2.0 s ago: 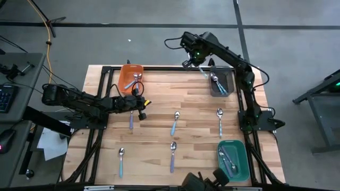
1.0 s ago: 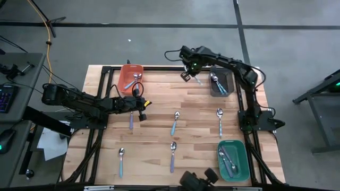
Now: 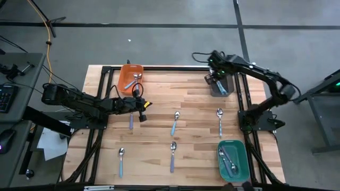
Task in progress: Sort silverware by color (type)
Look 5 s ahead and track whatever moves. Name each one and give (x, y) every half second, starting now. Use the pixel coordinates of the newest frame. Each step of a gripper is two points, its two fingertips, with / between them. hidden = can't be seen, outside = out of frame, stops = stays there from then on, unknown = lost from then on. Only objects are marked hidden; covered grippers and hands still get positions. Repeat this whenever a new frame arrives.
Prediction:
robot's right gripper: (215, 78)/(215, 78) (220, 83)/(220, 83) (218, 77)/(219, 77) (210, 75)/(211, 74) (189, 83)/(189, 82) (188, 96)/(188, 96) (188, 99)/(188, 99) (188, 99)/(188, 99) (188, 99)/(188, 99) (184, 104)/(184, 104) (189, 105)/(189, 105)

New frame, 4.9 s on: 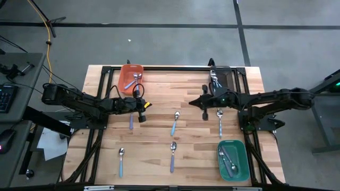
robot's left gripper: (152, 105)/(152, 105) (152, 105)/(152, 105) (152, 105)/(152, 105) (152, 106)/(152, 106) (153, 106)/(153, 106) (158, 110)/(158, 110) (148, 115)/(148, 117) (140, 117)/(140, 118) (131, 120)/(131, 120) (129, 119)/(130, 122) (124, 121)/(126, 125)
robot's right gripper: (189, 103)/(189, 103) (190, 104)/(190, 104) (190, 106)/(190, 106) (190, 105)/(190, 105) (191, 107)/(191, 107) (191, 112)/(191, 112) (188, 115)/(188, 115) (192, 114)/(192, 114) (197, 114)/(197, 114) stops

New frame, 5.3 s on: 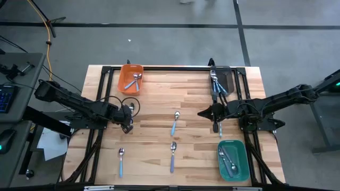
robot's left gripper: (126, 120)/(129, 123) (132, 117)/(135, 120) (130, 116)/(133, 120) (130, 115)/(132, 119) (128, 116)/(131, 120) (129, 119)/(130, 121) (131, 122)/(131, 122) (132, 120)/(134, 124) (133, 115)/(136, 120) (131, 114)/(134, 119) (131, 118)/(131, 119)

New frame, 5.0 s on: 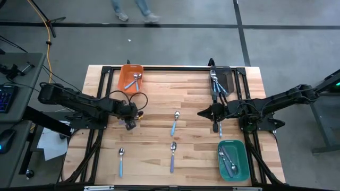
purple-handled spoon: (131, 118) (135, 123) (141, 134) (144, 140) (144, 140) (146, 139) (151, 137) (158, 124) (160, 114) (160, 112) (163, 111)
robot's left gripper: (131, 118)/(131, 119) (137, 122)/(137, 122) (145, 125)/(145, 125) (146, 138)/(144, 142) (148, 140)/(146, 144) (148, 139)/(146, 143) (149, 139)/(149, 139) (160, 127)/(160, 127) (160, 114)/(160, 115) (160, 113)/(160, 113) (160, 111)/(160, 111)
robot's right gripper: (198, 114)/(198, 114) (197, 114)/(197, 114) (187, 118)/(188, 116) (185, 120)/(185, 115) (185, 122)/(185, 117) (185, 123)/(185, 117) (185, 123)/(185, 117) (184, 124)/(184, 119) (168, 124)/(170, 114) (155, 117)/(158, 109) (156, 111)/(156, 110)

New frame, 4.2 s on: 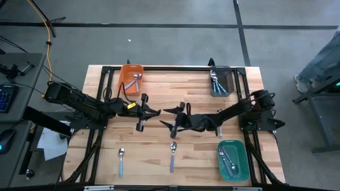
purple-handled spoon: (159, 112) (162, 111) (164, 110) (166, 109) hidden (229, 157) (230, 157) (231, 159) stops
robot's left gripper: (160, 114)/(160, 114) (160, 113)/(160, 113) (160, 110)/(160, 112) (159, 109)/(159, 115) (158, 110)/(158, 115) (158, 110)/(158, 115) (158, 110)/(158, 115) (158, 111)/(158, 116) (157, 120)/(156, 124) (159, 119)/(159, 122) (157, 122)/(157, 125)
robot's right gripper: (160, 120)/(163, 111) (155, 113)/(157, 108) (156, 111)/(156, 110) (169, 112)/(170, 111) (207, 142)/(207, 141) (229, 162)/(230, 162) (231, 159)/(232, 159) (229, 159)/(233, 155) (209, 146)/(209, 146) (183, 129)/(183, 129) (178, 123)/(177, 119)

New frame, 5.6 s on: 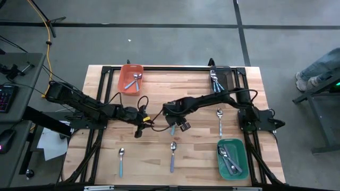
small blue-handled spoon: (175, 123) (174, 123) hidden hidden (173, 119) (170, 119) (169, 119) (167, 117) (155, 107) (138, 89) (134, 80)
robot's left gripper: (154, 124)/(154, 126) (154, 124)/(154, 126) (154, 124)/(154, 126) (156, 121)/(156, 125) (158, 120)/(158, 124) (159, 121)/(159, 125) (164, 124)/(164, 128) (161, 123)/(161, 124) (158, 115)/(158, 115) (129, 88)/(130, 89) (126, 83)/(127, 84)
robot's right gripper: (177, 122)/(175, 118) (178, 122)/(176, 119) (178, 122)/(178, 122) (183, 120)/(183, 120) (174, 118)/(174, 118) (171, 117)/(171, 117) (170, 117)/(170, 117) (169, 117)/(169, 117) (170, 113)/(170, 108) (174, 112)/(174, 111) (176, 116)/(176, 116)

